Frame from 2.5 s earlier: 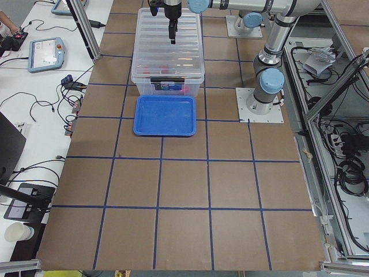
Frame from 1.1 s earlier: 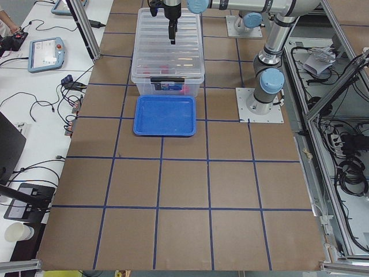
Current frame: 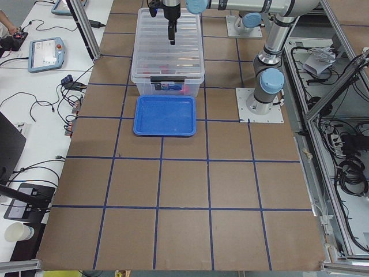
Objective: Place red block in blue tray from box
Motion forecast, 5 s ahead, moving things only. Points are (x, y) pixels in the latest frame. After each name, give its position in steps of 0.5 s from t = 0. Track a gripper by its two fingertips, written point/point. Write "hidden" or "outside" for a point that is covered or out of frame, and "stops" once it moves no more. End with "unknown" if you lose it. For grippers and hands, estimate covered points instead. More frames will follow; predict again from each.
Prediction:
clear plastic box lid: (168, 41) (168, 41) (168, 39) (168, 37) (168, 35) (169, 31) (169, 27) (170, 23) (170, 20) stops
robot's left gripper: (173, 45)/(174, 34) (172, 45)/(174, 33) (173, 45)/(175, 34) (174, 45)/(176, 34) (174, 46)/(175, 35) (174, 44)/(175, 33) (175, 47)/(177, 36) (174, 45)/(176, 34) (168, 50)/(169, 39) (159, 64)/(159, 53) (156, 73)/(157, 62)
robot's right gripper: (170, 4)/outside (170, 9)/(172, 2) (172, 13)/(174, 5) (171, 13)/(173, 6) (170, 9)/(173, 2) (170, 4)/outside outside outside stops

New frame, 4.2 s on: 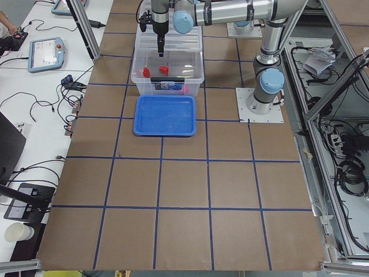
robot's left gripper: (162, 57)/(162, 46) (158, 69)/(158, 59) (157, 75)/(157, 64) (163, 80)/(162, 70) (167, 84)/(166, 74) (167, 87)/(167, 77) (167, 88)/(167, 79) (164, 88)/(164, 80) (164, 89)/(165, 85) (161, 83)/(161, 79) (160, 71)/(160, 66)

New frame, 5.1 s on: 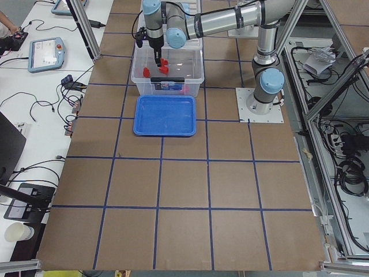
red block: (163, 62) (161, 71) (160, 90) (159, 109) (160, 113) (161, 116) (160, 117) stops
robot's left gripper: (160, 69)/(160, 65) (158, 75)/(158, 70) (156, 99)/(157, 94) (156, 113)/(157, 108) (157, 117)/(158, 112) (158, 119)/(159, 114) (156, 114)/(158, 104) (158, 80)/(159, 67) (167, 46)/(168, 36) (171, 50)/(172, 39) (168, 47)/(168, 36)

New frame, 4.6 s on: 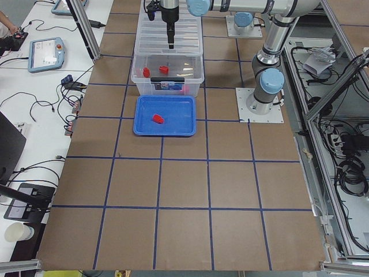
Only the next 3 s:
clear plastic box lid: (170, 23) (169, 25) (169, 27) (169, 31) (169, 34) (169, 37) (168, 40)
robot's right gripper: outside outside outside (170, 2)/outside (169, 7)/outside stops

